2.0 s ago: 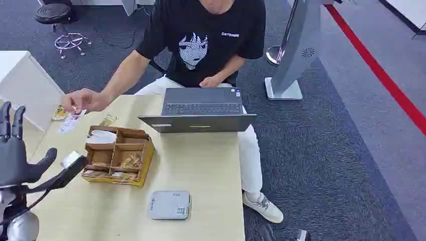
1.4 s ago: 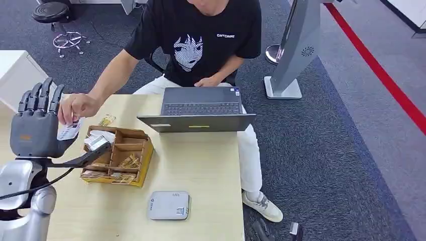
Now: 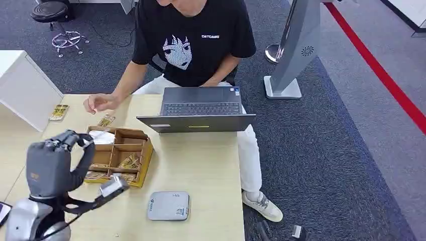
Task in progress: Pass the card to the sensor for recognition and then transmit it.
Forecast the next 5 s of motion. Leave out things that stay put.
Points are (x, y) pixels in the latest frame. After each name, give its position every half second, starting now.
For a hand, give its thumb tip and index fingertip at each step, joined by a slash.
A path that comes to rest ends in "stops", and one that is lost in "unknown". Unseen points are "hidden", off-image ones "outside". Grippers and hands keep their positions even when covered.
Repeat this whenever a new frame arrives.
white ID card: (91, 140) (113, 193) (118, 195) (129, 191) (140, 188) (148, 191) (154, 198) (154, 200) (153, 203) (148, 200) (124, 179)
cardboard organizer box: (118, 156) (111, 162) (103, 167) (98, 167) (93, 166) stops
gray card reader: (168, 205) (168, 205) (168, 205) (168, 205) (168, 205) (166, 205) (158, 203) stops
yellow patterned card: (123, 177) (117, 183) (111, 188) (104, 188) (99, 188) stops
left robot hand: (91, 144)/(90, 138) (115, 195)/(111, 189) (120, 197)/(118, 191) (131, 193)/(130, 187) (140, 191)/(141, 183) (148, 194)/(149, 187) (157, 200)/(158, 193) (157, 202)/(158, 195) (157, 205)/(158, 198) (152, 202)/(152, 196) (127, 181)/(126, 175)
human hand on the left: (97, 109)/(91, 111) (114, 131)/(103, 139) (105, 138)/(92, 143) (96, 137)/(81, 140) (102, 141)/(87, 145) (156, 166)/(150, 175) (158, 175)/(146, 185) (135, 159)/(119, 166) (111, 143)/(93, 147) (92, 130)/(73, 133) (91, 134)/(82, 134)
right robot hand: (264, 222)/(256, 227) (272, 227)/(265, 232) (272, 227)/(266, 231) (266, 224)/(258, 229) (260, 222)/(252, 227) (259, 222)/(252, 227) (259, 221)/(251, 226) (257, 220)/(250, 225) stops

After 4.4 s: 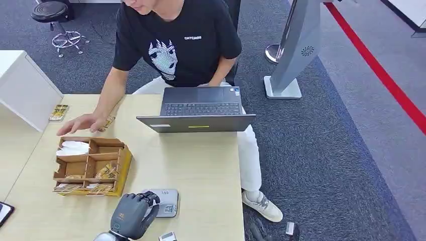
white ID card: (152, 204) (128, 183) (104, 162) (91, 140) (123, 127) (128, 127) stops
left robot hand: (157, 206)/(158, 200) (132, 185)/(131, 179) (106, 165)/(105, 158) (88, 151)/(86, 138) (106, 172)/(98, 138) (103, 210)/(103, 173) (87, 225)/(89, 188) (87, 221)/(89, 183) (90, 215)/(92, 177) (92, 209)/(94, 172) (96, 208)/(100, 171)
human hand on the left: (93, 130)/(71, 132) (91, 133)/(80, 134) (90, 136)/(90, 136) (92, 135)/(99, 134) (121, 116)/(113, 120) (103, 130)/(88, 134) (101, 113)/(84, 120) (147, 87)/(138, 92) (180, 71)/(178, 78) (192, 72)/(191, 81) (191, 74)/(190, 84)
human hand on the right: (202, 86)/(204, 91) (200, 86)/(203, 91) (197, 86)/(201, 90) (196, 86)/(200, 90) (197, 86)/(200, 90) (197, 86)/(200, 90) (198, 86)/(200, 90) (191, 85)/(195, 89) (190, 70)/(192, 79) (192, 72)/(193, 82) (191, 74)/(192, 84)
right robot hand: (255, 218)/(248, 224) (255, 219)/(248, 225) (255, 220)/(248, 226) (255, 221)/(248, 226) (257, 222)/(250, 227) (263, 223)/(256, 228) (268, 226)/(260, 231) (266, 225)/(259, 230) (264, 224)/(256, 228) (260, 221)/(253, 226) (259, 220)/(251, 224)

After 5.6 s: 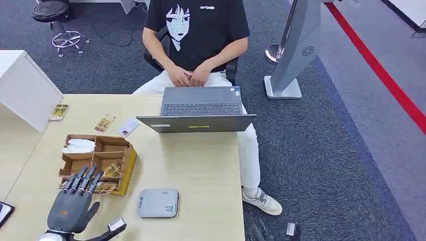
left robot hand: (98, 204)/(102, 172) (92, 197)/(95, 177) (87, 189)/(89, 180) (85, 188)/(87, 178) (89, 188)/(86, 154) (86, 190)/(83, 156) (83, 193)/(80, 158) (81, 196)/(77, 160) (82, 200)/(79, 163) (90, 206)/(89, 168) (94, 201)/(93, 163)

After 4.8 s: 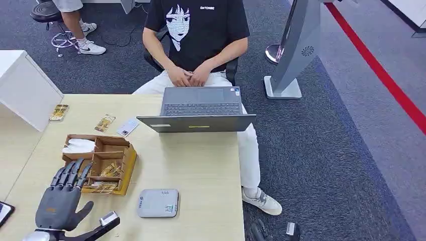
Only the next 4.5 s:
yellow patterned card: (104, 186) (104, 186) (104, 186) (104, 186) (105, 184) (105, 182) (98, 174) (63, 132) (52, 109) (75, 111)
left robot hand: (91, 202)/(91, 164) (99, 199)/(97, 161) (104, 197)/(101, 160) (104, 194)/(102, 165) (102, 188)/(101, 176) (102, 186)/(100, 178) (95, 177)/(93, 170) (60, 137)/(58, 130) (41, 117)/(32, 102) (46, 126)/(21, 92)
human hand on the left: (191, 74)/(190, 85) (191, 73)/(189, 85) (160, 91)/(153, 99) (117, 124)/(102, 127) (121, 135)/(104, 138) (121, 135)/(104, 138) (112, 131)/(97, 135) (65, 108)/(63, 119) (47, 96)/(50, 109) (71, 101)/(69, 110)

